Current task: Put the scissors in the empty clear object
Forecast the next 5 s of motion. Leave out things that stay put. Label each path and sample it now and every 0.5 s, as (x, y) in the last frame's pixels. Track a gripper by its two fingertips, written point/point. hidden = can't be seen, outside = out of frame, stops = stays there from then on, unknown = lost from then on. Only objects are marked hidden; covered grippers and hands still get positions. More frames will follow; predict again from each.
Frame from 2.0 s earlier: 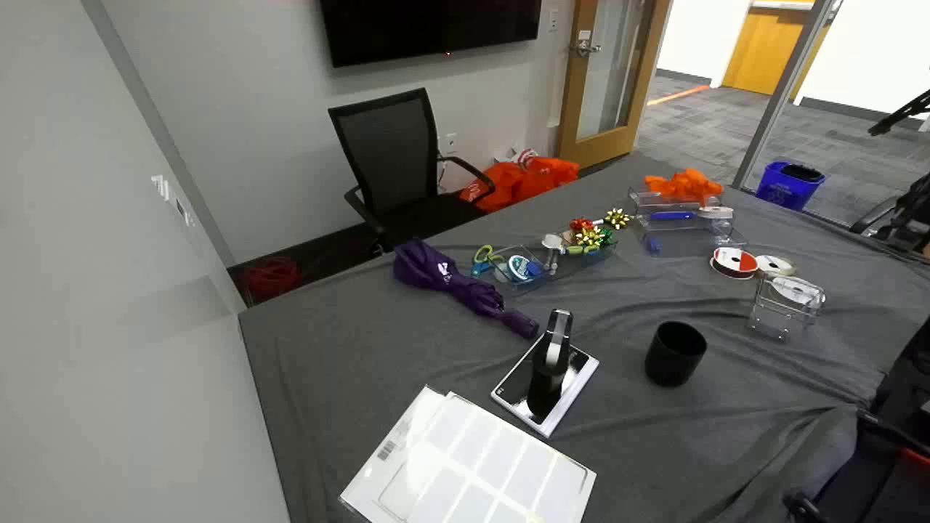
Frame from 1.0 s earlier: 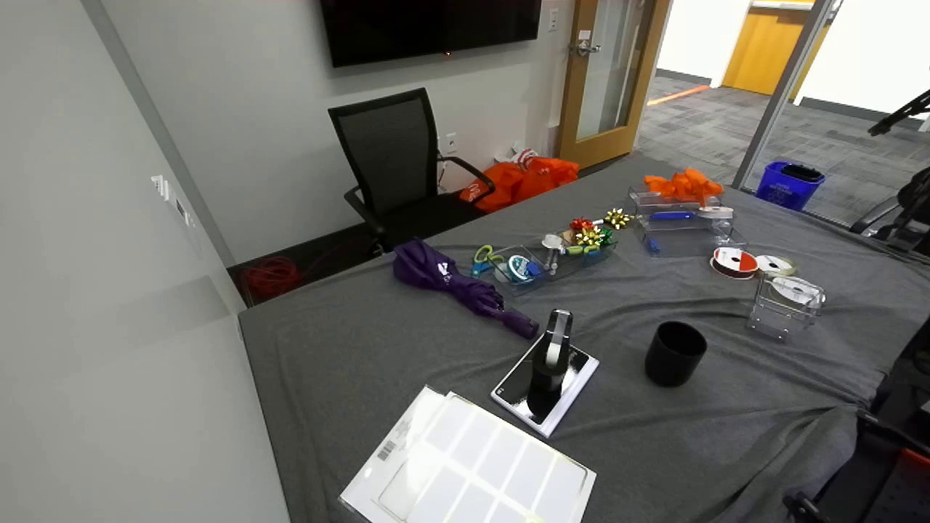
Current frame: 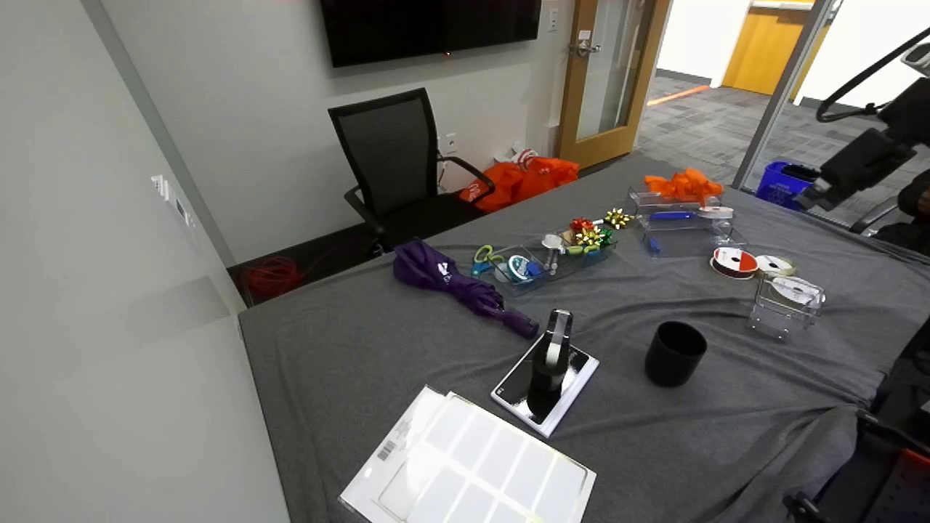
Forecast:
gripper: (823, 203)/(803, 204) (762, 190)/(730, 170) (707, 178)/(676, 148) (687, 187)/(656, 159) (683, 184)/(654, 154) (651, 187)/(630, 152) (626, 222)/(608, 191) (625, 252)/(604, 224) (611, 257)/(590, 228) (601, 257)/(582, 232) (592, 249)/(585, 238)

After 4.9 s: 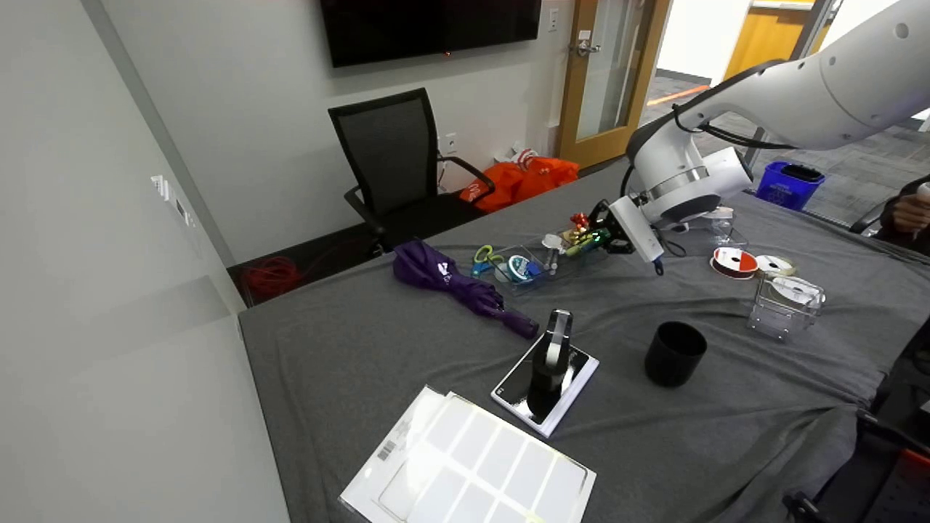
green and blue scissors: (584, 244) (584, 241) (586, 237) (594, 229) (613, 213) (639, 199) (676, 208) (703, 234) (692, 221) (684, 213) (678, 221)
red gift bow: (580, 222) (581, 221) (580, 219) (577, 218) (565, 220) stops
gripper: (593, 250)/(584, 237) (593, 243)/(590, 238) (594, 239)/(591, 235) (601, 233)/(598, 228) (614, 218)/(611, 213) (648, 201)/(645, 196) (688, 209)/(686, 204) (713, 233)/(711, 228) (701, 217)/(699, 213) (694, 206)/(692, 202) (688, 217)/(686, 213)

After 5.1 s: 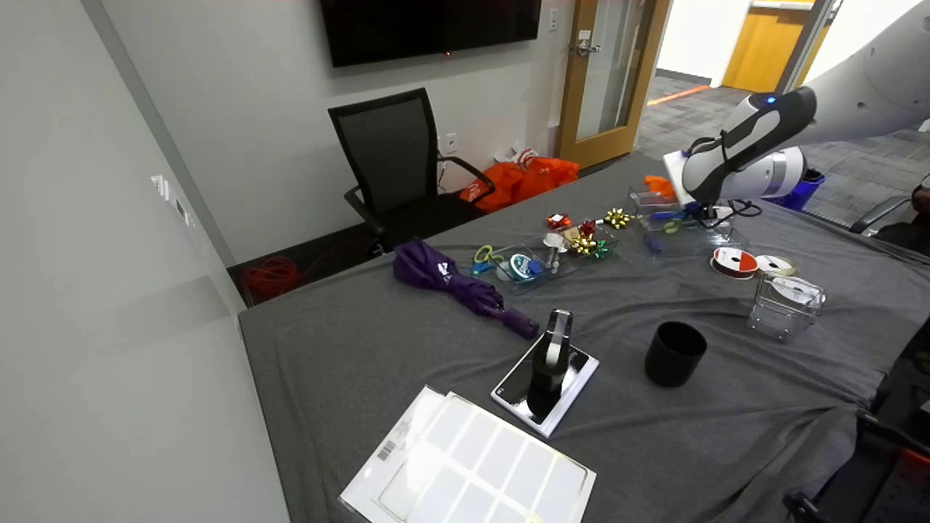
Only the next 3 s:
gripper: (688, 218)/(686, 213) (686, 221)/(684, 217) (682, 224)/(681, 220) (679, 221)/(674, 205) (680, 223)/(668, 194) (677, 215)/(659, 186) (689, 217)/(667, 187)

